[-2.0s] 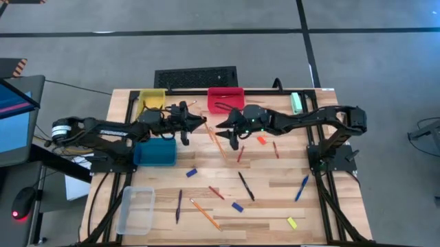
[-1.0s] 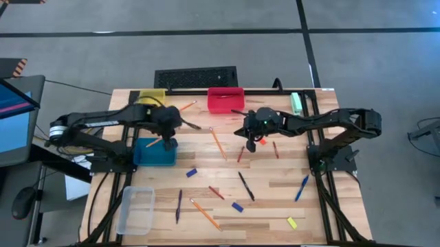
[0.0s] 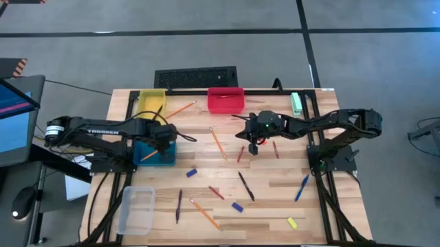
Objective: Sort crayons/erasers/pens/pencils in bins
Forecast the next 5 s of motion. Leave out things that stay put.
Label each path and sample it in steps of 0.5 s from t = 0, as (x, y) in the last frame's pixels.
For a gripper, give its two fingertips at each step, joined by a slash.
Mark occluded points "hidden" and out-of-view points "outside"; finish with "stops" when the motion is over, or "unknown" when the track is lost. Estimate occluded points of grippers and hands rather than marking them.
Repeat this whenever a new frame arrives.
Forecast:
robot's left gripper: (168, 145)/(169, 146) (169, 143)/(170, 144) (170, 142)/(171, 143) (169, 141)/(170, 144) (183, 136)/(183, 138) (196, 131)/(196, 131) (199, 132)/(199, 132) (195, 115)/(195, 115) (190, 104)/(190, 105) (191, 106)/(191, 106) (192, 109)/(192, 109)
robot's right gripper: (235, 136)/(235, 136) (235, 136)/(235, 136) (235, 136)/(235, 136) (235, 136)/(235, 136) (234, 136)/(234, 136) (237, 134)/(237, 134) (250, 138)/(251, 137) (253, 124)/(255, 122) (254, 126)/(258, 122) (260, 140)/(266, 134) (260, 144)/(266, 138)

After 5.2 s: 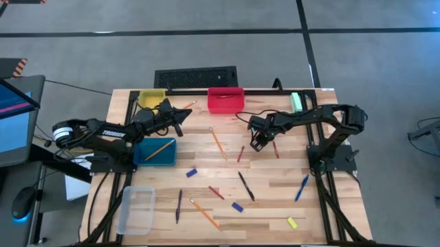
orange eraser: hidden hidden (228, 123) (228, 123) (226, 127) (228, 130) (227, 130) (222, 128) (209, 129) hidden hidden
robot's left gripper: (192, 110)/(192, 110) (194, 114)/(194, 114) (196, 124)/(196, 125) (202, 123)/(203, 124) (218, 127)/(221, 129) (226, 129)/(228, 131) (226, 130)/(227, 131) (221, 126)/(222, 127) (199, 133)/(200, 134) (167, 161)/(168, 161) (140, 191)/(141, 191)
robot's right gripper: (261, 143)/(264, 139) (258, 141)/(260, 139) (234, 128)/(234, 125) (228, 124)/(228, 121) (227, 130)/(227, 127) (227, 131)/(227, 128) (226, 134)/(226, 130) (226, 136)/(228, 125) (237, 126)/(237, 124) stops

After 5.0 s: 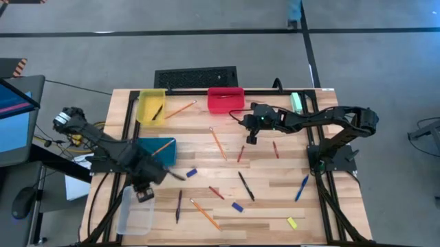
robot's left gripper: (140, 191)/(141, 191) (135, 205)/(135, 206) (136, 207)/(135, 207) (136, 207)/(136, 208) (135, 209)/(134, 213) (133, 210)/(132, 217) (130, 211)/(130, 218) (161, 180)/(161, 180) (176, 153)/(176, 153) (175, 149)/(175, 149) (170, 143)/(170, 143)

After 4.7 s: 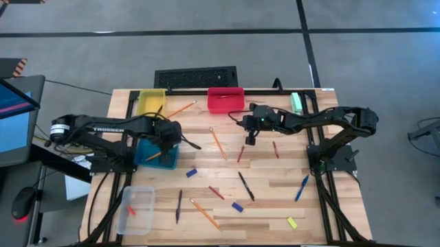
robot's left gripper: (172, 145)/(172, 145) (170, 141)/(170, 141) (173, 137)/(173, 137) (158, 130)/(158, 130) (156, 131)/(156, 131) (154, 132)/(154, 132) (151, 134)/(151, 134) (158, 134)/(158, 134) (154, 140)/(154, 140) (177, 130)/(177, 130) (200, 122)/(200, 122)
robot's right gripper: (236, 124)/(236, 124) (236, 124)/(236, 124) (236, 124)/(236, 124) (236, 124)/(236, 124) (236, 125)/(236, 125) (236, 125)/(236, 125) (235, 126)/(235, 126) (235, 126)/(235, 126) (235, 127)/(235, 127) (237, 126)/(237, 126) (252, 140)/(252, 139)

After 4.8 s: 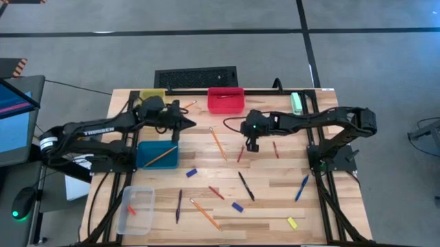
red crayon: (276, 150) (276, 150) (276, 150) (276, 150) (276, 150) (276, 150) (276, 150) (278, 150) (277, 149) (272, 148) (264, 140)
robot's left gripper: (196, 124)/(196, 124) (203, 120)/(203, 120) (206, 122)/(206, 122) (206, 124)/(206, 124) stops
robot's right gripper: (242, 133)/(242, 133) (266, 150)/(266, 150) (276, 151)/(277, 150) (274, 151)/(280, 149) (274, 149)/(280, 148) (274, 150)/(280, 149) (275, 150)/(279, 149) (276, 151)/(278, 150) (276, 150)/(277, 150) (269, 148)/(270, 147) (263, 144)/(264, 143)

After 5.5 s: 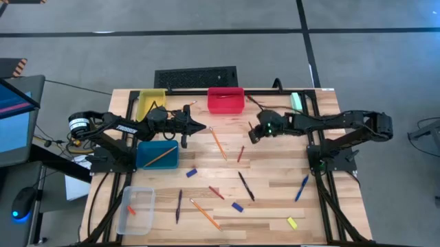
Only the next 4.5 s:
red crayon: (252, 129) hidden (224, 98) stops
robot's left gripper: (206, 127)/(206, 127) (206, 127)/(206, 127) (206, 126)/(206, 126) (206, 126)/(206, 126) (206, 126)/(206, 126) (206, 126)/(206, 126) (206, 127)/(206, 127) (207, 127)/(207, 127) (196, 108)/(196, 108) (192, 102)/(192, 103)
robot's right gripper: (250, 129)/(252, 128) (232, 95)/(232, 94) (227, 98)/(227, 97) (226, 101)/(226, 100) (226, 101)/(226, 100) (225, 103)/(227, 99) (225, 93)/(226, 90) (235, 109)/(235, 109) (238, 120)/(238, 119) (238, 126)/(238, 126)

